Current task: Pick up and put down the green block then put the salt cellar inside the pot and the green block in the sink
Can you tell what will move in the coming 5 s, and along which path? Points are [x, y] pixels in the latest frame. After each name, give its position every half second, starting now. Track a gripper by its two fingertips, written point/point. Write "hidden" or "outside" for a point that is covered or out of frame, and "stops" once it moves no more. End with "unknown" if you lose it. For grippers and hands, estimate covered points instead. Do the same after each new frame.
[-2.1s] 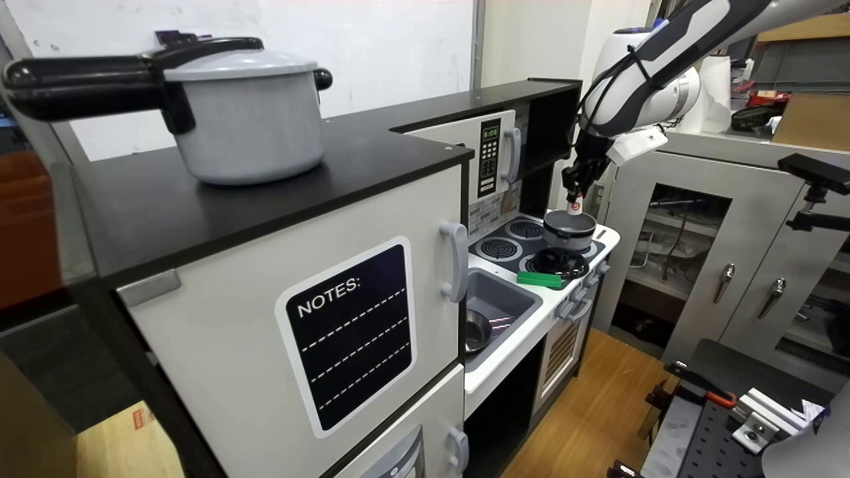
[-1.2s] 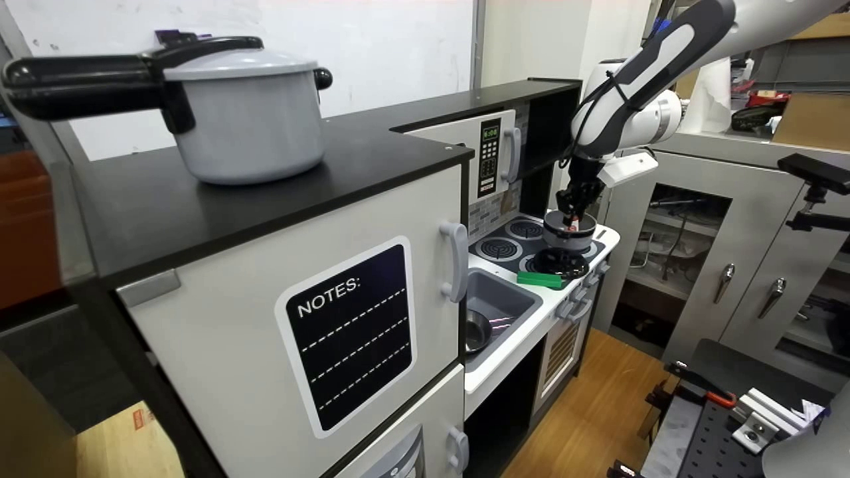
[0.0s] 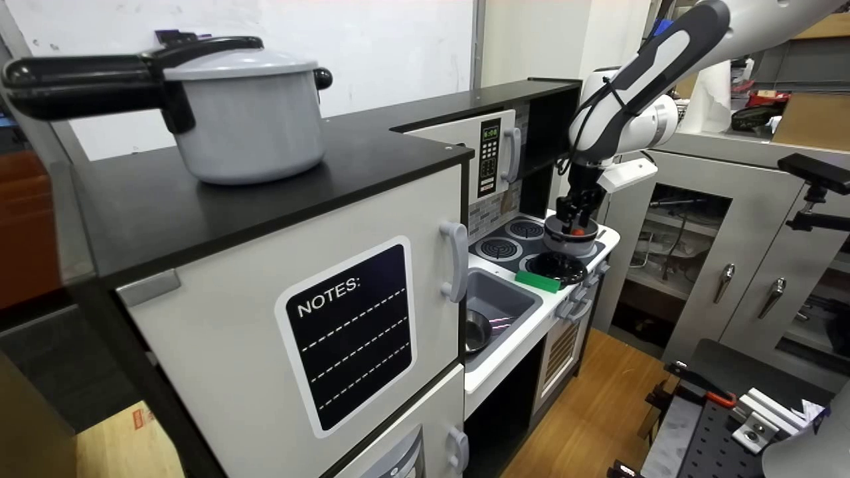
gripper: [582, 226]/[567, 233] [586, 221]/[563, 232] [585, 218]/[562, 229] [584, 214]/[561, 226] [583, 224]/[562, 237] [584, 224]/[563, 237] [583, 226]/[562, 239] [573, 235]/[559, 252] [560, 245]/[554, 264] [540, 245]/[538, 265] [533, 247]/[531, 267]

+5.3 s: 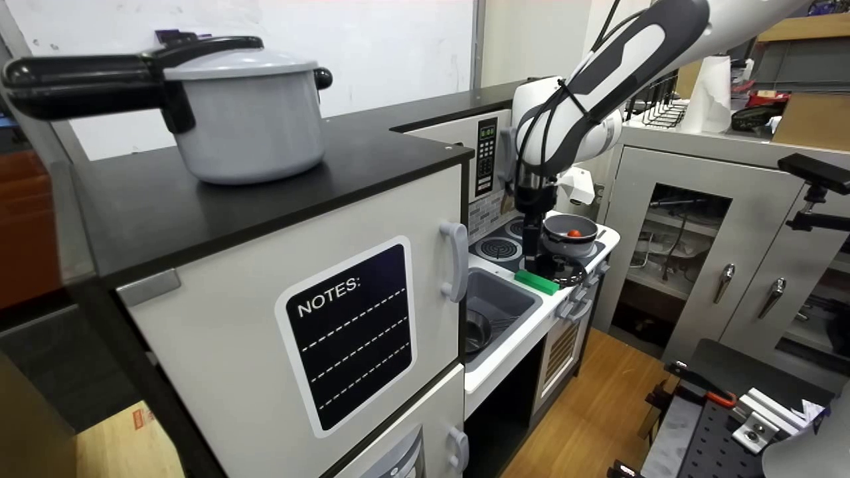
gripper: [533, 248]/[531, 268] [536, 250]/[534, 270] [550, 262]/[550, 282] [548, 262]/[548, 283] [546, 262]/[547, 283] [544, 262]/[547, 283] [545, 265]/[546, 285] [540, 271]/[536, 291] [540, 271]/[535, 291] [541, 270]/[538, 291] [543, 270]/[544, 291]

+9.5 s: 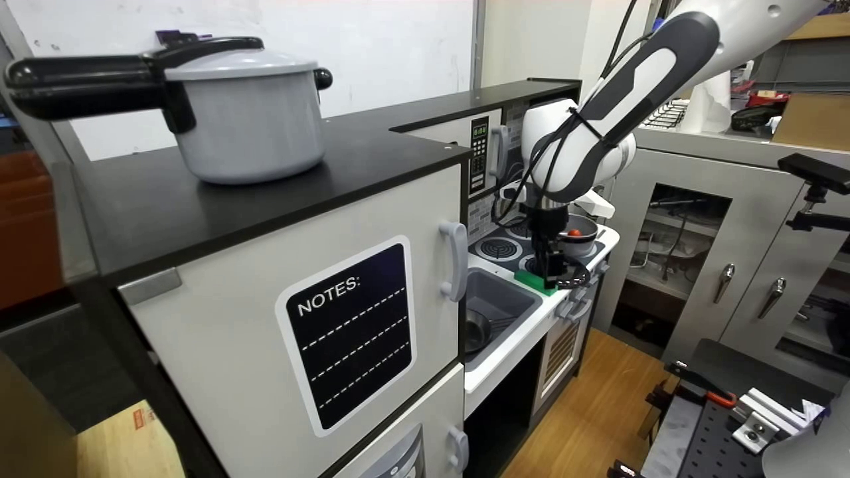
gripper: [541, 272]/[549, 287] [552, 271]/[554, 274] [553, 269]/[555, 273] [546, 259]/[553, 275] [536, 245]/[546, 267] [537, 253]/[548, 275] [542, 256]/[553, 278] [549, 257]/[559, 279] [546, 260]/[555, 282] [541, 272]/[549, 293] [538, 274]/[545, 294]

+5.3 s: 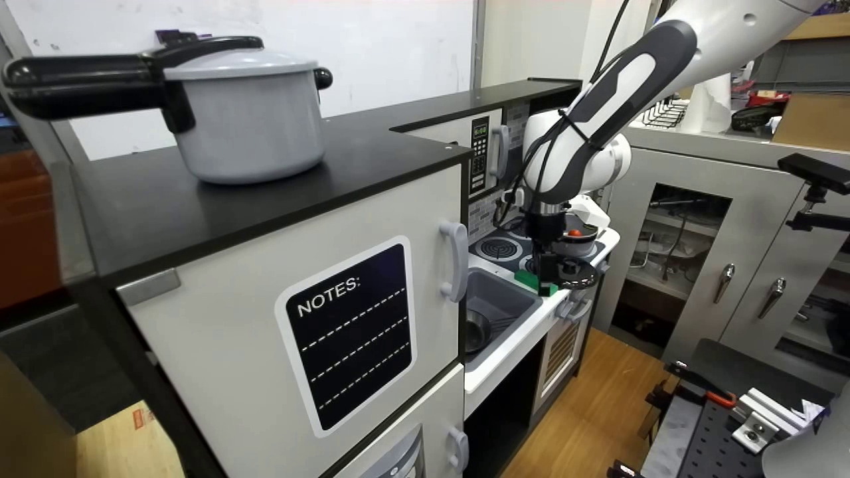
green block: [537, 283] [536, 284] [535, 284] [534, 285] [529, 280] [520, 291] [518, 298] [517, 290] [531, 280] [528, 285] [508, 299]
gripper: [538, 275]/[544, 294] [538, 281]/[541, 291] [538, 282]/[540, 290] [537, 284]/[540, 291] [532, 279]/[537, 286] [521, 288]/[527, 296] [517, 296]/[524, 304] [515, 285]/[521, 293] [540, 275]/[544, 283] [529, 283]/[533, 292] [513, 297]/[517, 306]

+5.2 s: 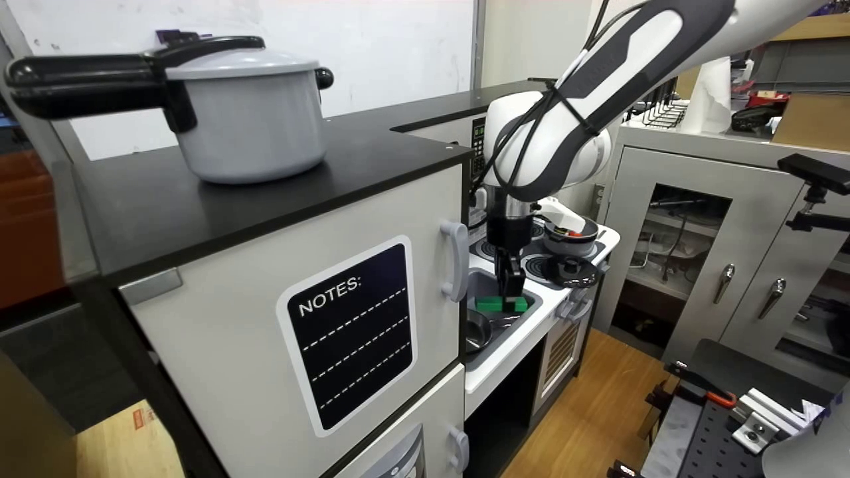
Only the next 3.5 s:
green block: [501, 304] [497, 307] [493, 309] [484, 318] [475, 326] stops
gripper: [504, 301]/[508, 309] [495, 306]/[499, 315] [495, 305]/[500, 314] [487, 304]/[493, 315] [480, 299]/[490, 317] [475, 288]/[493, 320] [503, 274]/[511, 299] [539, 278]/[544, 298]

